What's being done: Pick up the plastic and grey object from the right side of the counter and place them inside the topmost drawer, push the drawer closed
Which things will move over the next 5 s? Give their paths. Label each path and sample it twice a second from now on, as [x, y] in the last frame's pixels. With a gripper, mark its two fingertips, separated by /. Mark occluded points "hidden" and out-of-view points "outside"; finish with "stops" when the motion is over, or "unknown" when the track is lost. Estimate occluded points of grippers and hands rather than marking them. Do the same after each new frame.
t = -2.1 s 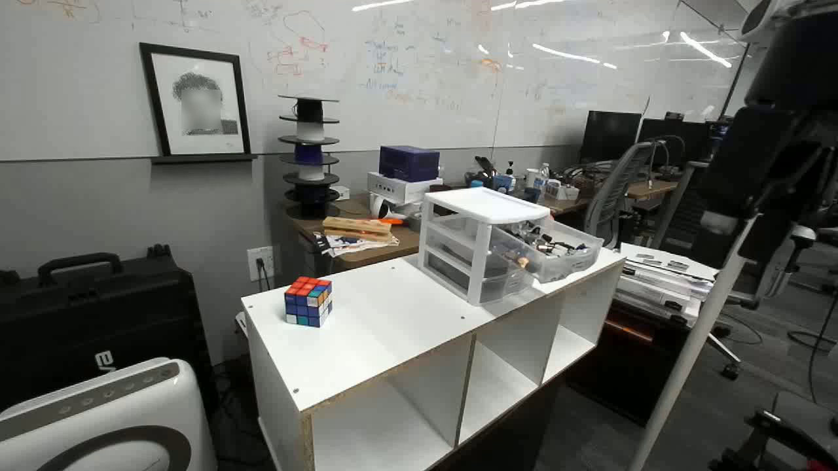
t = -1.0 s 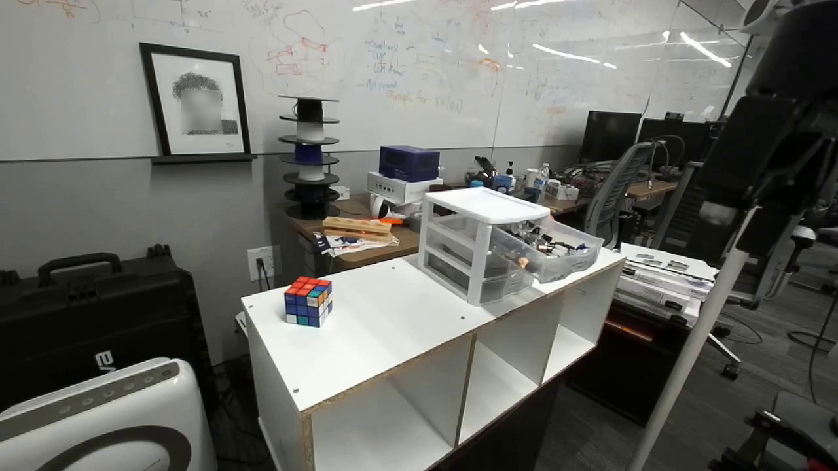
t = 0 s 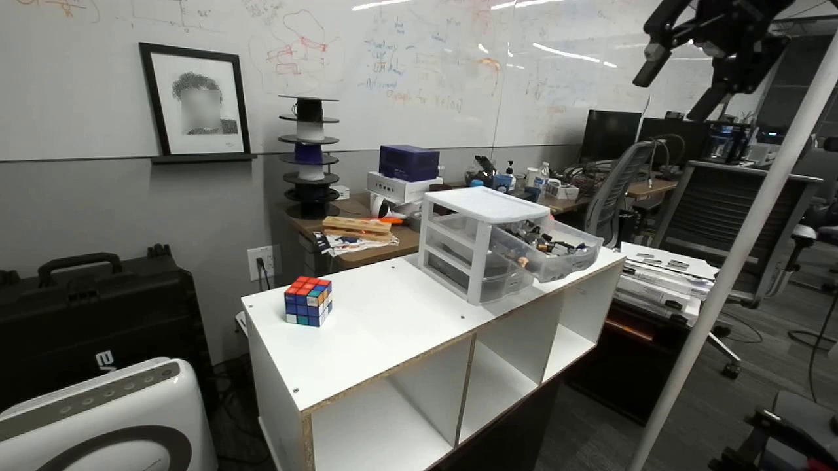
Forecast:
gripper: [692, 121]/[642, 90] [669, 132]/[623, 105] [655, 160]/[615, 135] [649, 170]/[610, 146] [650, 176]/[609, 152] [638, 184]/[598, 166] [628, 214]/[593, 199] [583, 227]/[551, 215] [563, 235]/[534, 225] [550, 241]/[522, 231] [534, 247]/[510, 236]

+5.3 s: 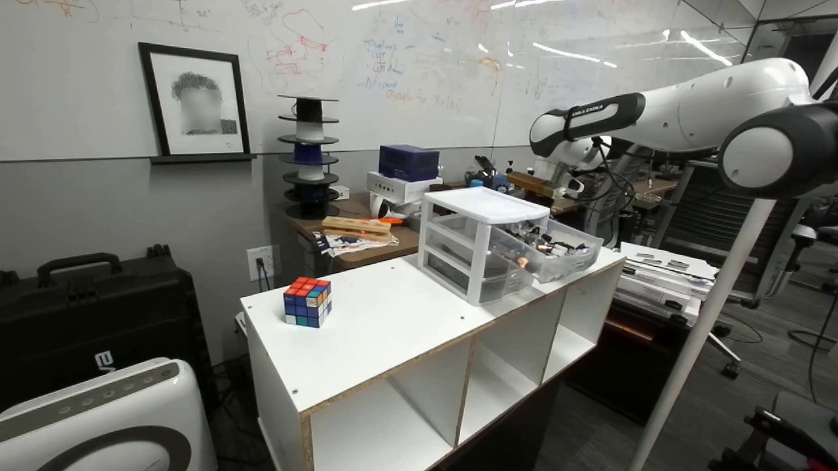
crumpled clear plastic bag: hidden hidden hidden hidden [620, 230] [640, 221] [645, 213] [632, 200] [594, 186] [565, 192] [554, 213]
gripper: [529, 251]/[514, 244] [522, 242]/[519, 241] [541, 220]/[538, 219] [584, 222]/[580, 221] [634, 223]/[630, 223] [647, 217]/[643, 217] [652, 220]/[648, 219] [647, 206]/[644, 204] [596, 180]/[592, 178] [573, 198]/[569, 196] [566, 217]/[562, 216]

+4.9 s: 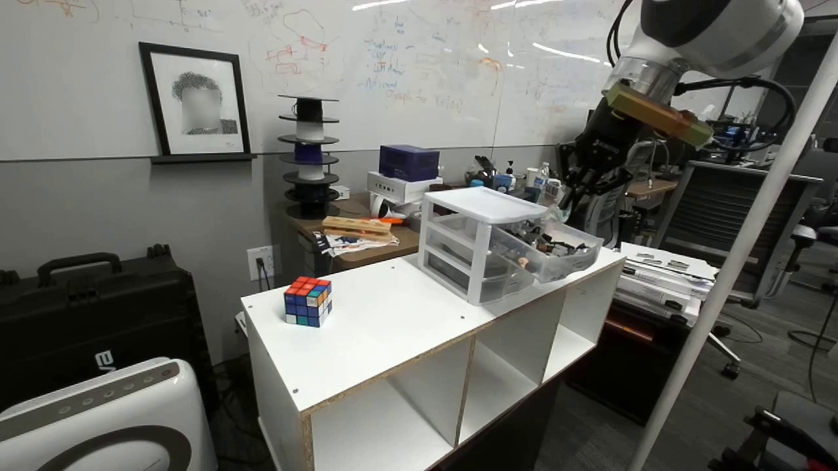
crumpled clear plastic bag: [553, 205] [558, 232] [567, 239] stops
gripper: [567, 213]/[563, 211] [568, 233]/[564, 231] [581, 235]/[565, 230] [594, 204]/[552, 187] [635, 172]/[593, 151] [636, 197]/[596, 180] [604, 221]/[570, 207] [590, 239]/[557, 229] [597, 251]/[563, 246] [596, 258]/[563, 254] [584, 258]/[553, 253]

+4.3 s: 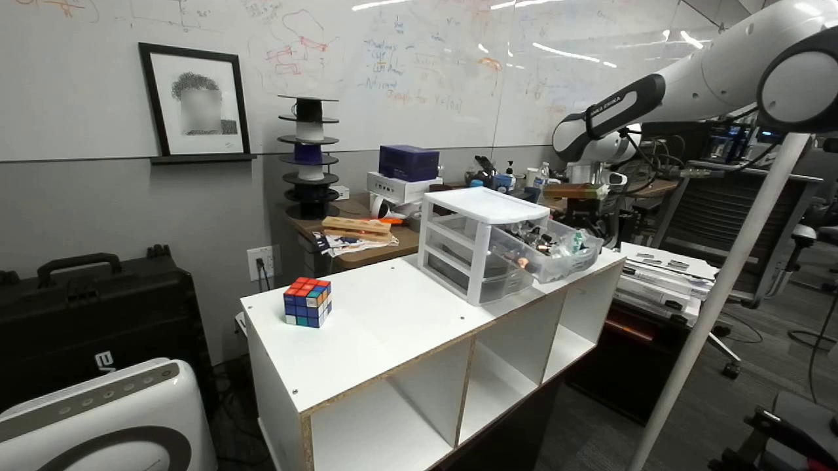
small grey object: hidden hidden hidden hidden hidden [586, 222] [601, 213] [587, 224] [563, 235] [555, 237] [556, 237]
gripper: [598, 255]/[565, 251] [589, 258]/[556, 254] [573, 259]/[554, 256] [571, 257]/[562, 256] [574, 245]/[565, 243] [595, 215]/[585, 214] [616, 202]/[604, 201] [593, 217]/[579, 215] [564, 232]/[552, 230] [560, 232]/[535, 225] [614, 224]/[562, 212]

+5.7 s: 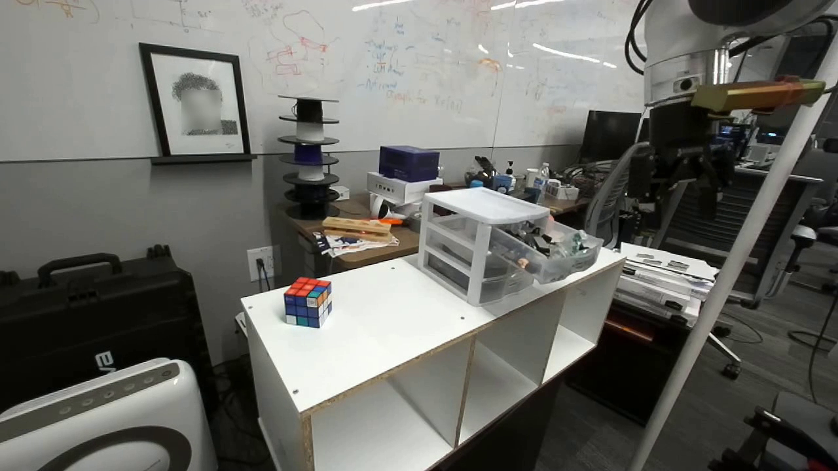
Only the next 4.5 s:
crumpled clear plastic bag: [571, 243] [571, 243] [567, 242] [553, 238] [539, 234] [521, 229] [509, 226] stops
small grey object: [557, 237] [556, 237] [553, 235] [540, 232] [527, 229] [510, 224] [499, 222] stops
clear plastic drawer with small parts: [547, 246] [547, 246] [542, 246] [529, 244] [514, 236] [497, 227] [488, 224] stops
gripper: [705, 218]/[656, 228] [665, 258]/[629, 273] [620, 273]/[606, 280] [585, 271]/[583, 272] [566, 262]/[564, 263] [552, 249]/[549, 249] [532, 241]/[529, 242] [524, 238]/[521, 239] [550, 236]/[546, 236] [685, 225]/[681, 225]

